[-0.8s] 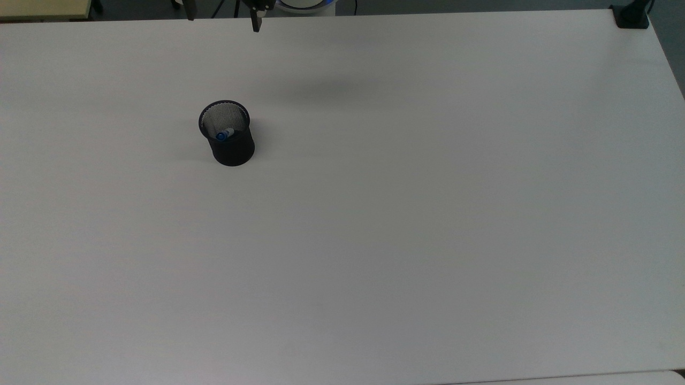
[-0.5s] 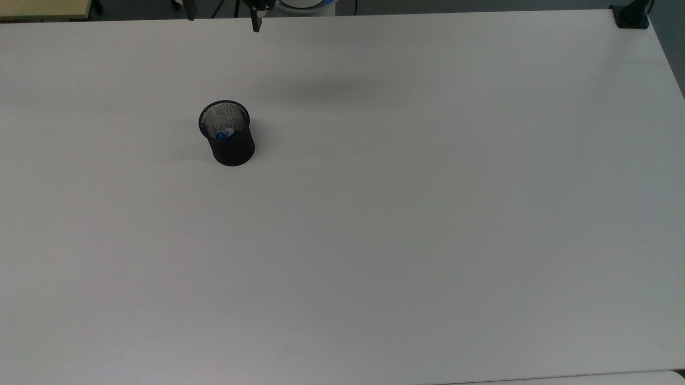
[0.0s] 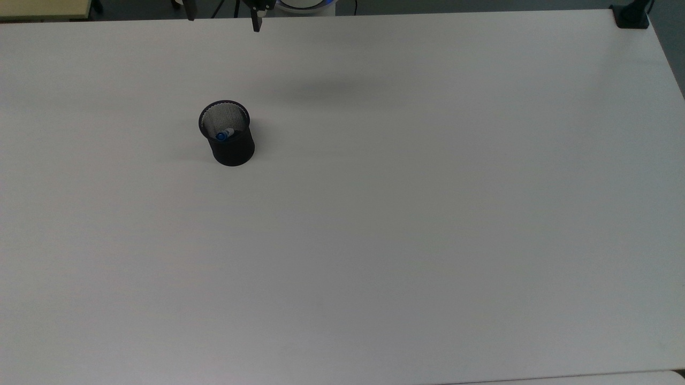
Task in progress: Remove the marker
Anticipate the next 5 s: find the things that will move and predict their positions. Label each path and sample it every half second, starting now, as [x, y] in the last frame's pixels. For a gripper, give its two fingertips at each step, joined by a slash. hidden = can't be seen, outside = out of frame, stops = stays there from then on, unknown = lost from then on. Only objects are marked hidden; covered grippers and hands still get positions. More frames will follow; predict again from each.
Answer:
blue and white marker: [227, 135] [227, 135] [227, 135] [227, 135] [227, 135] [224, 135] [221, 121] [222, 87] [266, 91] [310, 114] [336, 134]
gripper: [196, 19]/[255, 29] [179, 33]/[238, 31] [175, 84]/[231, 83] [187, 120]/[233, 119] [196, 139]/[232, 139] [213, 143]/[223, 143] [210, 135]/[221, 135] [199, 78]/[211, 78] [262, 90]/[274, 89] [305, 128]/[315, 128] [331, 156]/[340, 156]

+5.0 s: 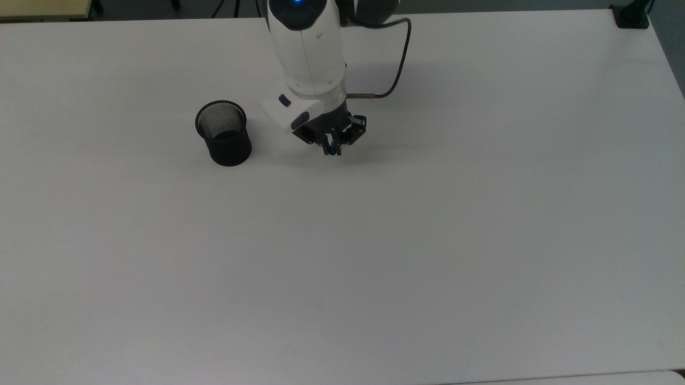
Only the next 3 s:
blue and white marker: [336, 134] [338, 144] stops
gripper: [330, 154]/[339, 154] [336, 173]/[345, 173] [320, 172]/[359, 173] [297, 138]/[347, 142] [262, 62]/[316, 72] [229, 21]/[285, 34] unknown

